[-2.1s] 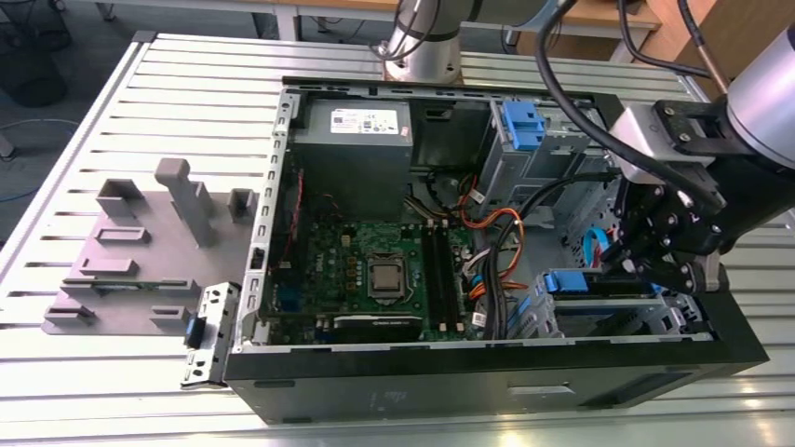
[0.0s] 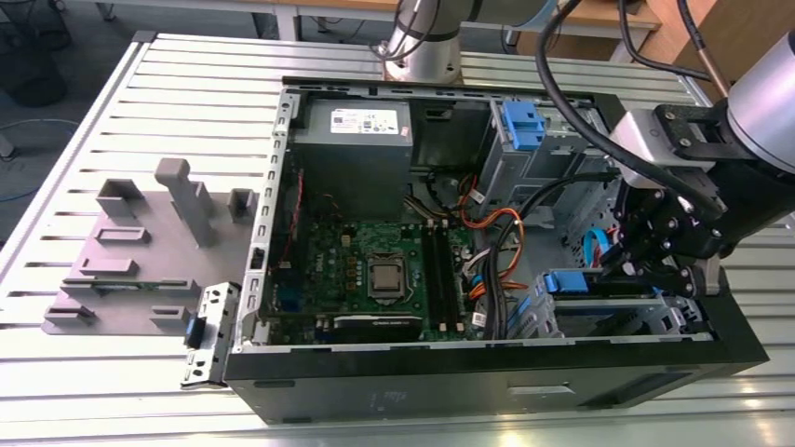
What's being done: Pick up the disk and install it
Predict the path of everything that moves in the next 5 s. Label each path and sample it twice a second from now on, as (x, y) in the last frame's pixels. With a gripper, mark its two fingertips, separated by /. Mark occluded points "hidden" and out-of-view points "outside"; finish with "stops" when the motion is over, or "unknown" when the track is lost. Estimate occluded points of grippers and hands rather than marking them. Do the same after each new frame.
black robot gripper: (604, 272)/(601, 260) (603, 274)/(600, 261) (600, 276)/(599, 263) (600, 277)/(597, 263) (602, 278)/(596, 261) (607, 276)/(601, 258) (612, 274)/(606, 255) (618, 271)/(612, 252) (624, 271)/(618, 252) stops

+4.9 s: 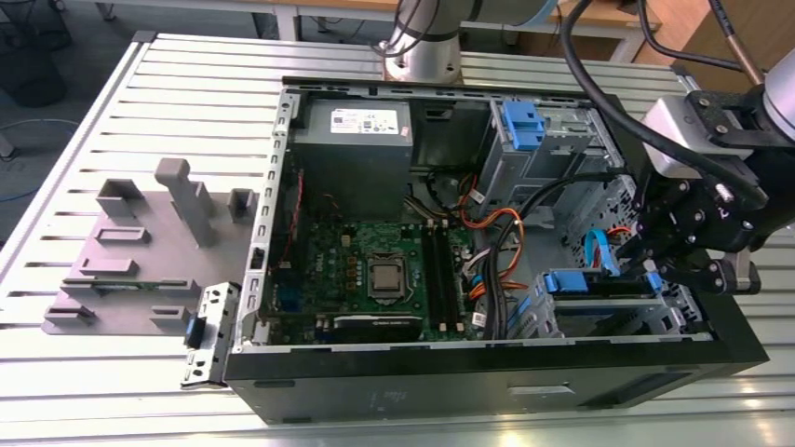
black robot gripper: (625, 271)/(619, 252) (626, 267)/(620, 248) (626, 263)/(621, 244) (627, 259)/(622, 240) (625, 254)/(619, 235) (624, 250)/(617, 231) (627, 248)/(620, 230) (629, 249)/(621, 227) (631, 250)/(623, 225) (635, 251)/(626, 225) (638, 252)/(628, 225)

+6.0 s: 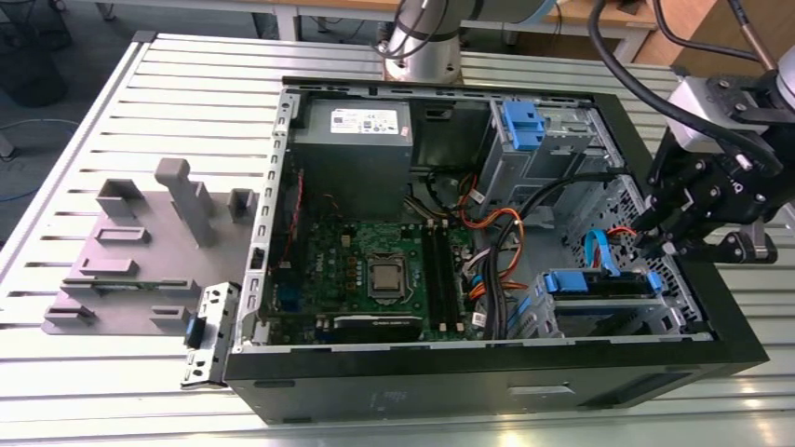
black robot gripper: (645, 253)/(634, 226) (643, 252)/(634, 228) (641, 251)/(635, 229) (639, 248)/(635, 233) (637, 247)/(634, 235) (635, 247)/(632, 235) (629, 248)/(626, 236) (626, 250)/(624, 237) (626, 252)/(624, 240) stops

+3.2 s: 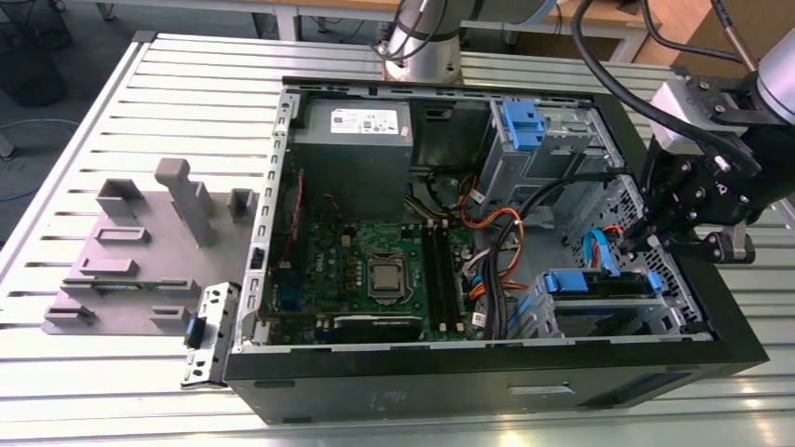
orange power cable with black connector: (610, 242) (610, 244) (610, 245) (610, 247) (611, 250) (613, 253) stops
black robot gripper: (626, 248)/(624, 236) (626, 251)/(624, 238) (626, 253)/(624, 241) (626, 255)/(624, 243) (628, 261)/(625, 248) (631, 267)/(628, 254) (633, 272)/(631, 260) stops

